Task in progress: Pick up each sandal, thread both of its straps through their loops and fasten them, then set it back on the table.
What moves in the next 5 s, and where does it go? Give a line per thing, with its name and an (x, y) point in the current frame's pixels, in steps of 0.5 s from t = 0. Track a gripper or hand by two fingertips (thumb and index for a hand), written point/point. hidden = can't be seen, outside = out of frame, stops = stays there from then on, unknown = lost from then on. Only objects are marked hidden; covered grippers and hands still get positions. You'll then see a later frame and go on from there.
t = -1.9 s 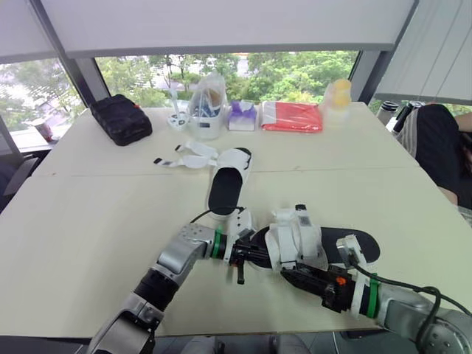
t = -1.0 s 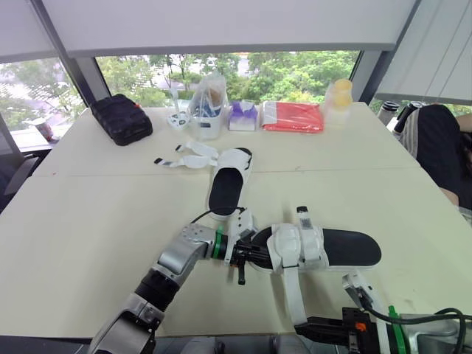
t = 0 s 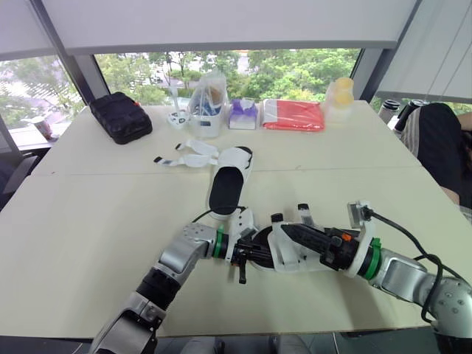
white and black sandal: (311, 244) (311, 244) (311, 244) (311, 244) (310, 244) (309, 244) (308, 244) (308, 244) (304, 235) (353, 164) (351, 176)
white and black sandal: (224, 178) (224, 178) (224, 178) (224, 177) (222, 177) (221, 176) (221, 176) (221, 176) (220, 176) (210, 176) (204, 176)
left gripper: (282, 255)/(281, 260) (283, 255)/(282, 260) (284, 255)/(282, 260) (280, 252)/(279, 256) (270, 244)/(269, 248) (260, 237)/(260, 240) (245, 231)/(246, 234) (223, 229)/(223, 232) (217, 233)/(218, 235) (226, 209)/(227, 212) (223, 206)/(224, 209)
right gripper: (284, 224)/(281, 226) (289, 191)/(278, 205) (277, 207)/(272, 217) (283, 204)/(278, 211) (302, 201)/(294, 210) (321, 198)/(311, 209) (325, 206)/(314, 218) (307, 231)/(299, 241) (297, 226)/(291, 227) (345, 143)/(343, 148) (347, 143)/(341, 153)
person's hand: outside outside outside outside outside outside outside outside outside (459, 136)/(450, 137) (447, 131)/(437, 128)

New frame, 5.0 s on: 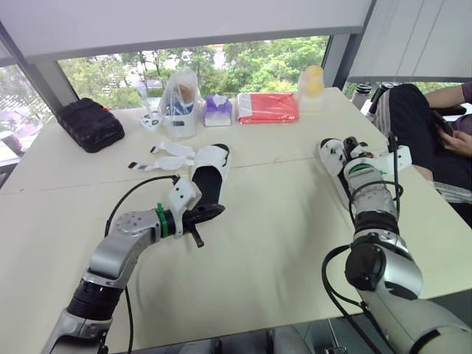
white and black sandal: (204, 176) (204, 176) (210, 177) (211, 176) (218, 180) (223, 209) (226, 237) (228, 236) (232, 232) (235, 228) (235, 228)
left gripper: (223, 206)/(224, 209) (206, 181)/(218, 193) (187, 144)/(201, 150) (213, 149)/(217, 156) (230, 154)/(229, 162) (242, 189)/(238, 195) (251, 215)/(243, 228) (250, 195)/(243, 225) (240, 192)/(236, 215) (217, 194)/(218, 207) (195, 196)/(202, 201)
right gripper: (347, 143)/(341, 153) (353, 173)/(331, 181) (281, 195)/(254, 209) (283, 187)/(257, 201) (309, 179)/(280, 191) (318, 182)/(292, 195) (320, 189)/(296, 202) (316, 192)/(292, 204) (316, 192)/(291, 204) (316, 192)/(292, 204) (310, 197)/(291, 213)
person's hand: (447, 131)/(437, 128) (445, 131)/(434, 128) (455, 138)/(445, 136) (457, 139)/(447, 137) (454, 137)/(445, 135) (453, 135)/(443, 135) (453, 136)/(443, 136) (454, 139)/(444, 136) stops

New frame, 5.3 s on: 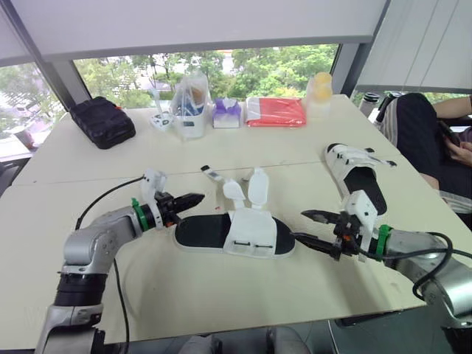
white and black sandal: (356, 180) (355, 179) (352, 179) (349, 180) (349, 180) (349, 180) (349, 180) (349, 180) (349, 180) (346, 180) (343, 179)
left gripper: (202, 194)/(205, 196) (197, 184)/(201, 185) (219, 181)/(223, 182) (223, 163)/(220, 177) (220, 165)/(218, 171) (236, 160)/(237, 163) (239, 197)/(234, 201) (231, 212)/(228, 214) (222, 167)/(220, 180) (184, 181)/(192, 197) (190, 200)/(200, 214)
right gripper: (301, 213)/(290, 234) (279, 237)/(278, 240) (263, 238)/(263, 242) (261, 238)/(260, 242) (261, 237)/(260, 241) (261, 237)/(260, 241) (262, 237)/(261, 240) (261, 234)/(260, 237) (260, 233)/(260, 237) stops
person's hand: (455, 142)/(445, 139) (454, 141)/(444, 138) (449, 140)/(440, 138) (445, 141)/(436, 140) (445, 140)/(436, 140) (445, 139)/(436, 139) (445, 139)/(437, 140) (445, 142)/(436, 141) (443, 142)/(434, 141) (441, 142)/(431, 140) (437, 141)/(428, 140)

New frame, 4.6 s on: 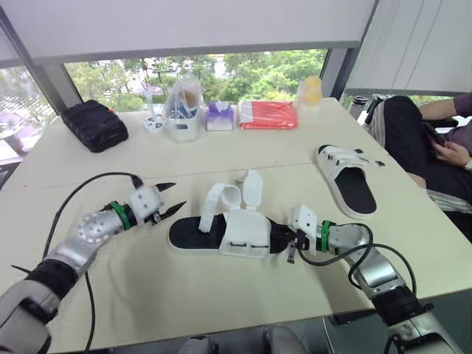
left gripper: (176, 184)/(187, 201) (193, 205)/(203, 218) (206, 211)/(212, 218) (223, 210)/(224, 212) (240, 209)/(242, 212) (249, 221)/(251, 223) (245, 236)/(246, 238) (229, 210)/(235, 226) (214, 243)/(220, 264) (222, 253)/(227, 275) (229, 252)/(234, 274)
person's hand: (440, 142)/(431, 140) (437, 141)/(428, 140) (436, 139)/(425, 139) stops

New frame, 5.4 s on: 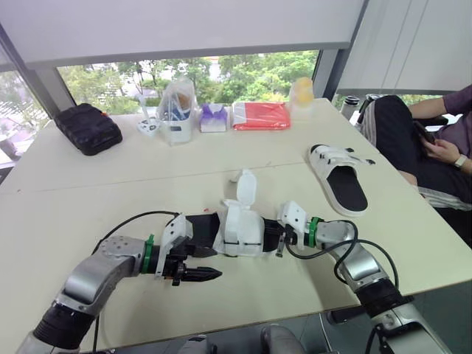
white and black sandal: (226, 230) (226, 230) (225, 231) (225, 230) (228, 221) (231, 215) (230, 215) stops
left gripper: (218, 253)/(223, 274) (235, 247)/(239, 268) (222, 282)/(225, 291) (222, 279)/(224, 282) (239, 217)/(241, 220) (241, 200)/(245, 206) (249, 199)/(250, 207) (256, 197)/(255, 208) (256, 189)/(256, 210) (259, 193)/(258, 217) (266, 187)/(266, 197)

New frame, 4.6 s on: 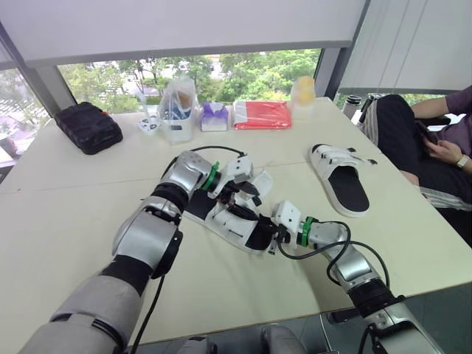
white and black sandal: (227, 215) (227, 215) (226, 215) (226, 215) (226, 215) (226, 215) (227, 219) (230, 236) (234, 238) (230, 239) (229, 239)
left gripper: (260, 195)/(259, 219) (267, 185)/(267, 191) (253, 167)/(254, 170) (251, 170)/(252, 174) (246, 180)/(247, 184) (228, 169)/(234, 174) (222, 197)/(226, 208) (224, 222)/(228, 231) (213, 206)/(217, 217) (224, 177)/(231, 183) (246, 179)/(249, 182)
right gripper: (249, 221)/(248, 225) (248, 221)/(247, 225) (248, 221)/(247, 225) (248, 222)/(247, 225) (248, 222)/(247, 226) (248, 222)/(248, 226) (250, 223)/(249, 226) (259, 227)/(258, 231) (268, 239)/(267, 243) (263, 248)/(263, 252) (258, 248)/(258, 251)

